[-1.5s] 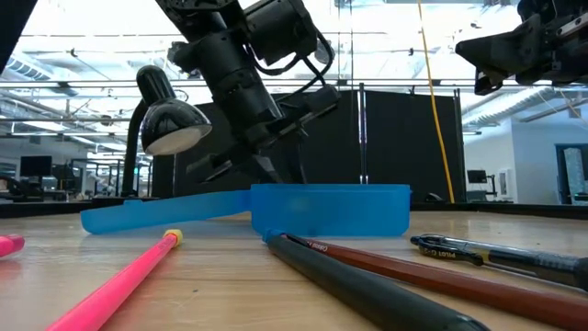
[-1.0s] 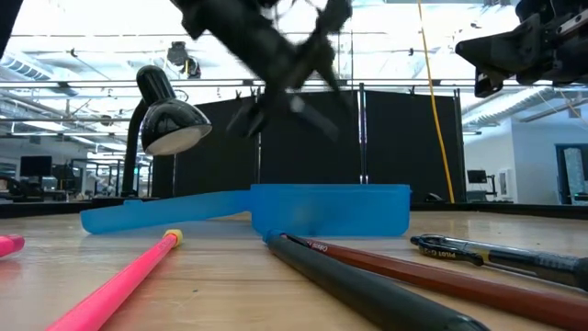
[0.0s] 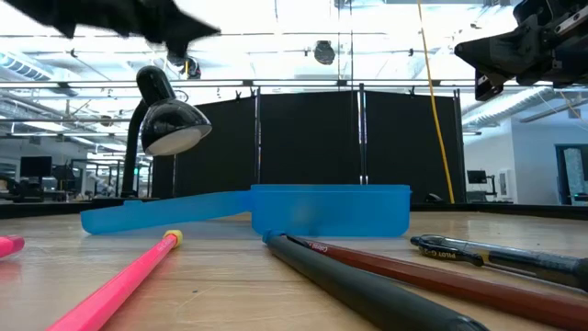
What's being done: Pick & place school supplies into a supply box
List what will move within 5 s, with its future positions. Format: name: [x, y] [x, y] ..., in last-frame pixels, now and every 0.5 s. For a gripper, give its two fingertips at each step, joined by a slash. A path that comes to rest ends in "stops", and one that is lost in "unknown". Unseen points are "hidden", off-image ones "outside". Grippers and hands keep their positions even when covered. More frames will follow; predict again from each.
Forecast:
black Pilot gel pen: [507, 258] [507, 258] [507, 258] [507, 258] [507, 258] [507, 258] [507, 258] [507, 258] [494, 245] [426, 176] [358, 108]
robot's left gripper: [221, 36]/[221, 36] [163, 49]/[163, 49] [166, 88]/[165, 87] [167, 93]/[166, 93] [165, 108]/[164, 108] [165, 109]/[164, 108] [164, 115]/[163, 114] [163, 118]/[162, 117] [162, 120]/[161, 119] [158, 128]/[157, 127] [158, 129]/[157, 128]
robot's right gripper: [456, 76]/[456, 76] [445, 112]/[445, 112] [425, 41]/[425, 41] [361, 21]/[361, 21] [446, 85]/[446, 85] [462, 135]/[484, 149] [479, 195]/[530, 215] [579, 307]/outside outside outside [365, 47]/[370, 51]

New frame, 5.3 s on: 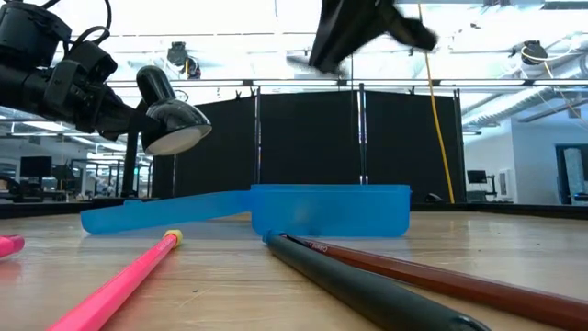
robot's left gripper: [159, 127]/[158, 126] [158, 128]/[157, 127] [158, 129]/[157, 128] [157, 128]/[156, 127] [156, 130]/[155, 129] [160, 118]/[159, 117] [159, 119]/[158, 118] [167, 70]/[166, 68] [103, 27]/[104, 25] outside outside
robot's right gripper: [310, 80]/[313, 82] [318, 194]/[322, 196] [330, 215]/[337, 219] [317, 183]/[329, 190] [344, 23]/[345, 30] outside [459, 50]/[459, 50] [458, 57]/[458, 57] [457, 60]/[457, 60] [457, 47]/[457, 47] [457, 49]/[457, 49]

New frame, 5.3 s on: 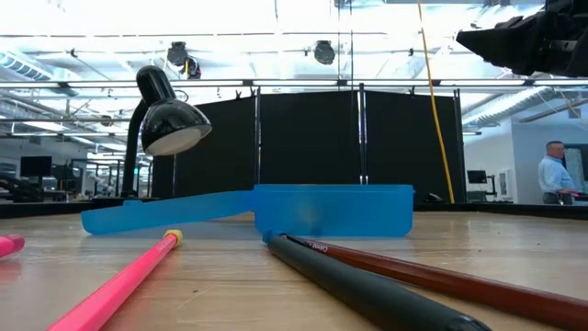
pink pen: [9, 245] [10, 245] [10, 245] [11, 245] hidden hidden hidden [311, 164] [308, 173] [309, 193] [317, 211]
robot's left gripper: outside outside outside outside outside outside [322, 72]/[326, 69] [312, 162]/[315, 161] [304, 172]/[307, 171] [304, 196]/[308, 195] [306, 211]/[309, 210]
robot's right gripper: [457, 49]/[457, 49] [457, 48]/[457, 48] [457, 53]/[457, 53] [457, 54]/[457, 54] [457, 57]/[457, 57] [457, 64]/[457, 64] [457, 67]/[457, 67] [458, 81]/[458, 81] [457, 73]/[457, 73] [458, 69]/[458, 69] [459, 68]/[459, 68]

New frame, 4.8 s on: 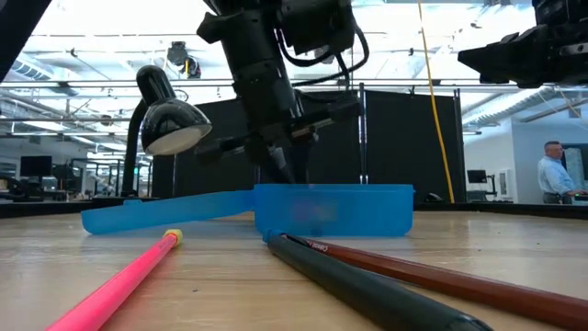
pink pen: [314, 210] [320, 212] [330, 215] stops
robot's left gripper: [303, 206]/[306, 205] [306, 212]/[321, 207] [316, 196]/[341, 186] [330, 172]/[339, 169] outside outside [179, 52]/[179, 52] [159, 67]/[159, 67] [162, 78]/[162, 77] [160, 91]/[160, 91] [158, 106]/[157, 106]
robot's right gripper: [459, 68]/[459, 68] [459, 69]/[459, 69] [459, 69]/[459, 69] [459, 69]/[459, 69] [467, 76]/[467, 76] [475, 72]/[475, 72] [474, 73]/[474, 73] [457, 69]/[457, 69] [379, 30]/[379, 30] [245, 54]/[245, 54] [238, 153]/[254, 165]

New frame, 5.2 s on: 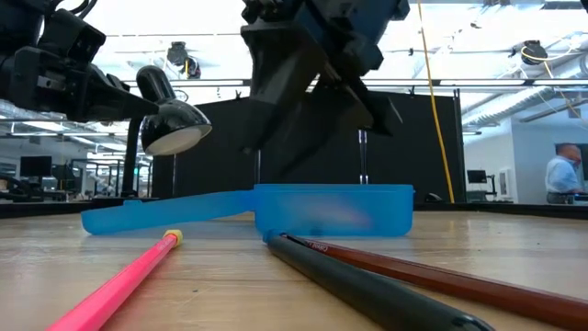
brown pencil with blue eraser cap: [439, 279] [439, 279] [439, 279] [446, 238] [444, 238] [446, 211] [450, 167] [434, 144] [389, 156] [345, 168] [322, 179]
robot's right gripper: [239, 153]/[267, 173] [257, 206]/[286, 220] [260, 247]/[288, 254] [368, 285]/[390, 279] [349, 277]/[351, 263] [318, 272]/[321, 262] [337, 261]/[338, 260] [285, 71]/[287, 74] [276, 60]/[278, 62] [286, 139]/[288, 141] [307, 172]/[309, 173]

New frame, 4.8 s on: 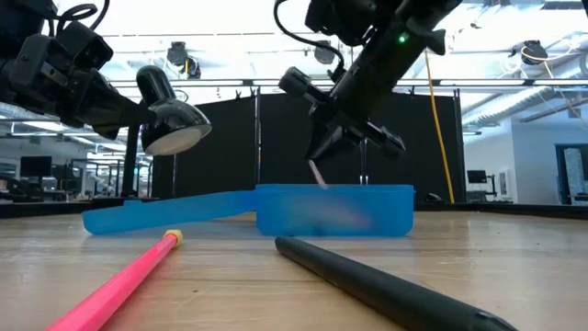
brown pencil with blue eraser cap: [318, 175] [328, 186] hidden hidden hidden hidden hidden hidden hidden hidden hidden
robot's left gripper: [156, 114]/[155, 114] [156, 115]/[155, 114] [159, 107]/[158, 107] [159, 106]/[159, 106] [159, 107]/[159, 106] [159, 107]/[158, 106] [158, 110]/[158, 110] [164, 92]/[164, 92] [164, 93]/[164, 93] [160, 116]/[160, 115] [164, 99]/[164, 99]
robot's right gripper: [304, 167]/[306, 169] [315, 183]/[317, 184] [322, 205]/[324, 206] [310, 199]/[318, 203] [306, 199]/[315, 204] [308, 203]/[324, 209] [301, 141]/[321, 152] [359, 49]/[360, 49] [423, 70]/[423, 70] [452, 62]/[452, 62] [459, 88]/[459, 88]

